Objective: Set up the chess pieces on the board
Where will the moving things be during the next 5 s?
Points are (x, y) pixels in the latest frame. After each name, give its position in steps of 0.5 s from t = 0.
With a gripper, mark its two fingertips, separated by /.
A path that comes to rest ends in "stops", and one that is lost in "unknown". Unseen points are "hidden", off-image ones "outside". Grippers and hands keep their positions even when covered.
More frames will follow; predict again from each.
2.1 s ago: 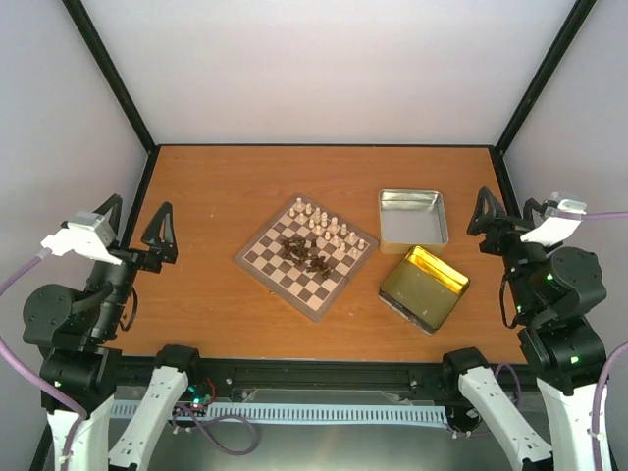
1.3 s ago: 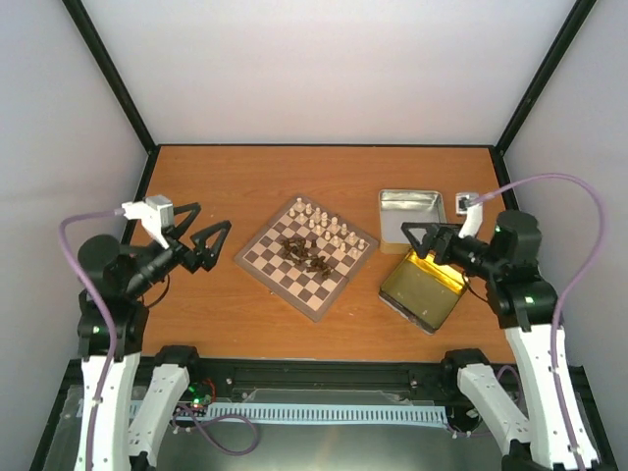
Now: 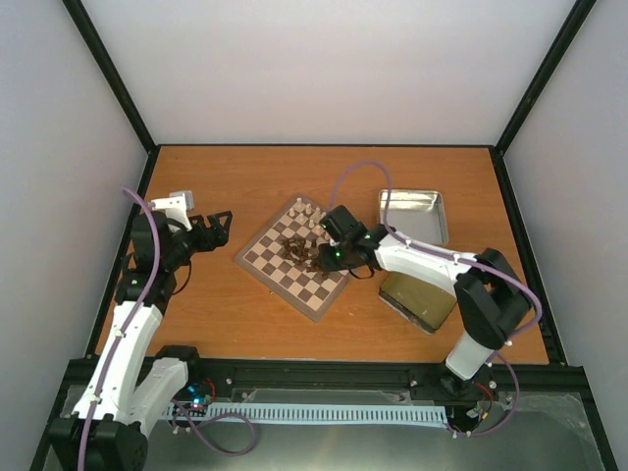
dark chess pawn: (314, 261) hidden hidden hidden hidden hidden hidden hidden hidden hidden (286, 271)
robot's right gripper: (319, 262)/(332, 260) (315, 264)/(323, 262) (316, 264)/(322, 261) (319, 264)/(322, 262) (315, 251)/(318, 250) (293, 257)/(296, 255) (284, 276)/(292, 271) (283, 274)/(291, 270) (286, 274)/(292, 271) (287, 277)/(292, 274) (303, 282)/(306, 280)

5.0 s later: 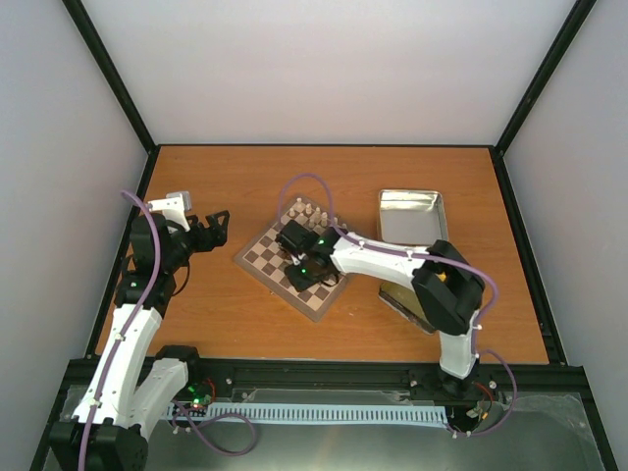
robot's left gripper: (197, 217)/(228, 213) (199, 217)/(230, 214) (200, 217)/(231, 215) (234, 229)/(256, 229) (276, 264)/(295, 265) (283, 267)/(296, 268) (282, 266)/(294, 266) (280, 267)/(285, 267) (255, 246)/(260, 246) stops
robot's right gripper: (299, 281)/(302, 279) (319, 291)/(322, 289) (315, 290)/(327, 284) (328, 281)/(342, 278) (359, 265)/(373, 266) (364, 262)/(378, 263) (363, 262)/(377, 263) (363, 262)/(377, 263) (362, 262)/(376, 263) (361, 262)/(375, 263) (353, 266)/(367, 267)

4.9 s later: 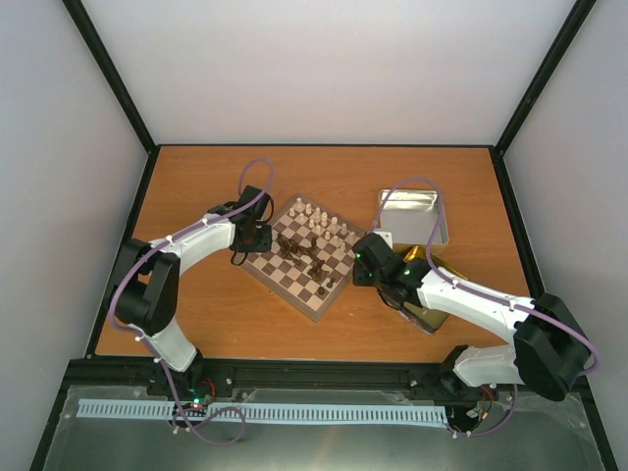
dark chess pawn: (331, 284) (330, 282) hidden hidden hidden hidden (303, 254) (299, 249) (296, 249) hidden hidden
robot's left gripper: (253, 244)/(263, 244) (253, 224)/(268, 223) (255, 229)/(270, 229) (255, 229)/(270, 229) (254, 228)/(269, 227) (258, 231)/(277, 229) (289, 241)/(301, 240) (293, 245)/(299, 244) (293, 243)/(294, 243) (262, 248)/(265, 248) (263, 252)/(265, 252)
robot's right gripper: (357, 264)/(371, 265) (329, 269)/(343, 269) (323, 282)/(337, 281) (328, 283)/(339, 282) (330, 283)/(337, 282) (328, 267)/(335, 265) (300, 255)/(305, 251) (293, 251)/(297, 246) (291, 257)/(305, 242) (311, 258)/(333, 245) (315, 258)/(338, 247)

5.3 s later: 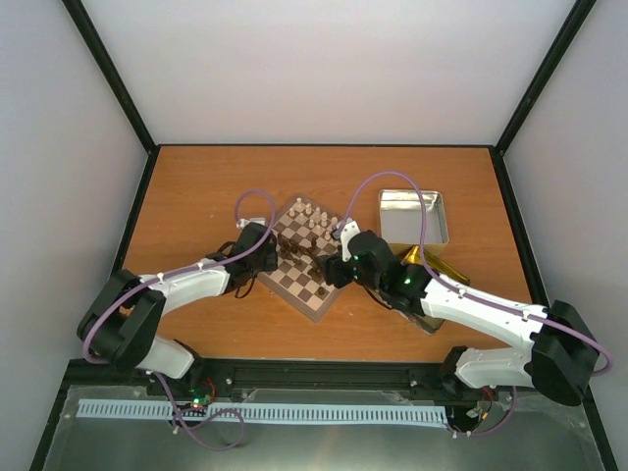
robot's left gripper: (266, 251)/(268, 250) (262, 249)/(273, 249) (257, 242)/(269, 241) (231, 232)/(247, 228) (229, 233)/(246, 229) (229, 233)/(247, 229) (215, 224)/(235, 220) (180, 203)/(221, 197) (167, 203)/(209, 193) stops
robot's right gripper: (316, 259)/(338, 248) (316, 259)/(338, 249) (310, 249)/(329, 244) (307, 245)/(319, 243) (308, 240)/(318, 238) (312, 239)/(316, 238) (304, 228)/(307, 228) (287, 251)/(290, 250) (284, 260)/(287, 260) (276, 262)/(279, 261) (274, 259)/(277, 258)

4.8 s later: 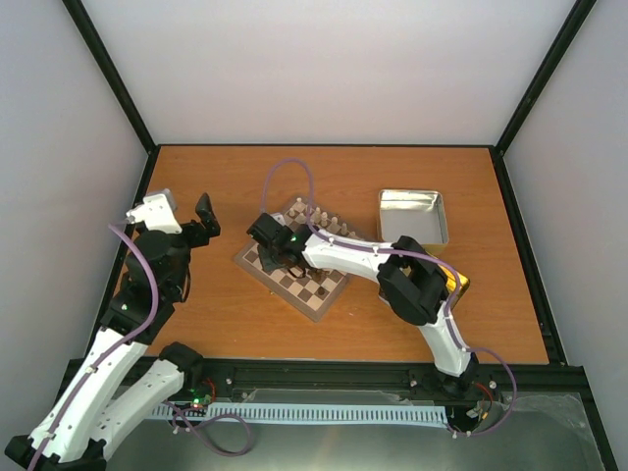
robot's right gripper: (272, 256)/(275, 255) (272, 260)/(280, 257) (273, 247)/(284, 244) (289, 252)/(298, 250) (288, 246)/(294, 244) (291, 245)/(293, 244) (288, 236)/(291, 235) (278, 263)/(281, 262) (281, 263)/(284, 262) stops

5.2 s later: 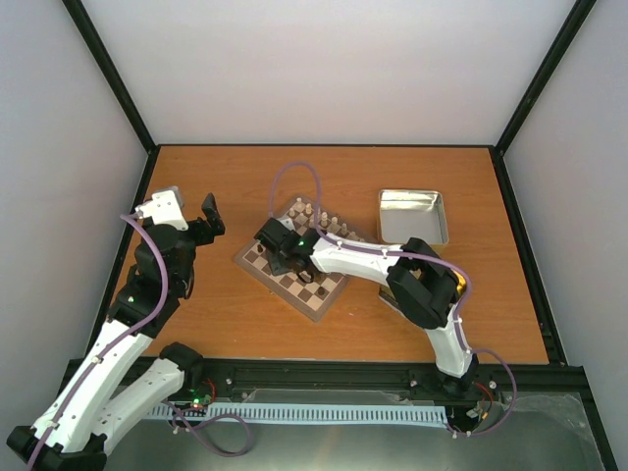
robot's right gripper: (280, 259)/(288, 257) (279, 264)/(286, 262) (274, 253)/(284, 250) (276, 238)/(285, 236) (281, 240)/(287, 239) (282, 240)/(286, 239) (282, 228)/(286, 228) (294, 265)/(298, 264) (290, 268)/(294, 267) (288, 268)/(297, 266) (311, 250)/(322, 249)

